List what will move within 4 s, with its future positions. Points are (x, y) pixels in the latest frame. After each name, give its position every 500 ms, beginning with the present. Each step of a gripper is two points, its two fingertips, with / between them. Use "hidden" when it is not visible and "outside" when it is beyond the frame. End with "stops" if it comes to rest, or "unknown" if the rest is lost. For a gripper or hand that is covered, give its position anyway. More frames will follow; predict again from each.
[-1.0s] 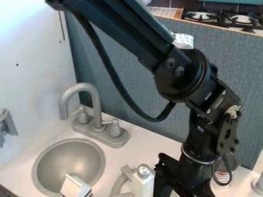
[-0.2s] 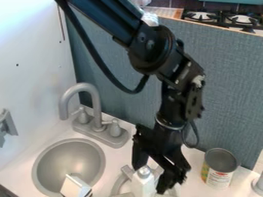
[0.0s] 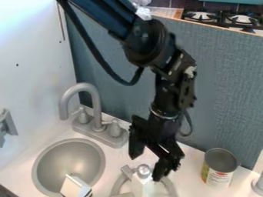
black robot gripper: (133, 158)/(156, 180) (128, 161)/(149, 180) (128, 166)/(147, 185) outside outside outside outside outside outside

